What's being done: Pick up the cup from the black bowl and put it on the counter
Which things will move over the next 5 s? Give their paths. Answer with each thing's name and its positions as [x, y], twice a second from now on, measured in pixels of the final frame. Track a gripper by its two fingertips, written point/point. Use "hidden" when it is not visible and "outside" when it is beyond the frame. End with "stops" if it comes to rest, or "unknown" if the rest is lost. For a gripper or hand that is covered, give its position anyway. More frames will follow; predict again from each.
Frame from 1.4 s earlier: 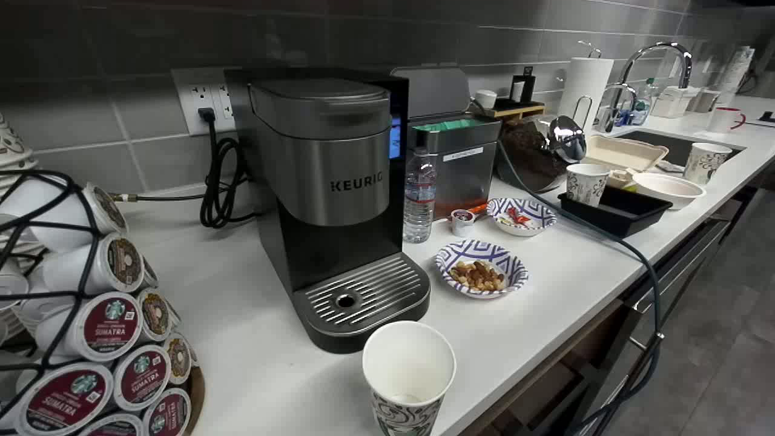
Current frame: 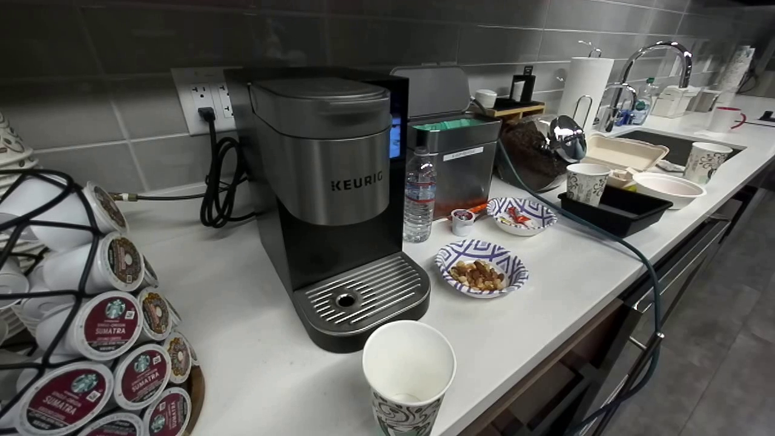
patterned paper cup: [586, 187] [586, 187] [586, 187] [586, 187] [586, 187] [587, 187] [590, 187] [593, 188] [595, 174] [590, 146] [579, 147]
gripper: outside outside outside [763, 135]/[710, 129] [672, 157]/[626, 154] [632, 164]/[591, 162] [621, 176]/[602, 176] [615, 179]/[613, 179] [619, 163]/[618, 163] [620, 131]/[618, 130] [604, 137]/[603, 137]

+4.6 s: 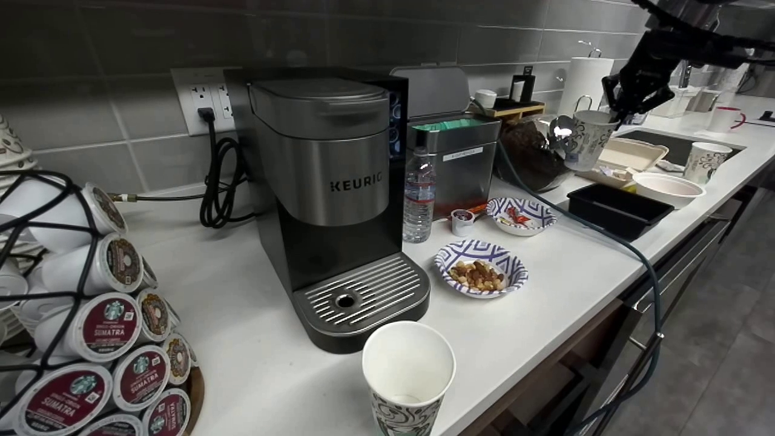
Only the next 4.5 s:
patterned paper cup: [589, 140] [577, 148] [560, 156] [541, 170] [532, 175] [527, 170] [525, 171] stops
gripper: [615, 129]/[613, 128] [603, 138]/[602, 138] [582, 146]/[581, 146] [561, 166]/[559, 165] [551, 170]/[549, 169] [547, 163]/[546, 162] [544, 165]/[543, 164] [548, 167]/[537, 163] [574, 149]/[542, 141] [628, 102]/[591, 92]

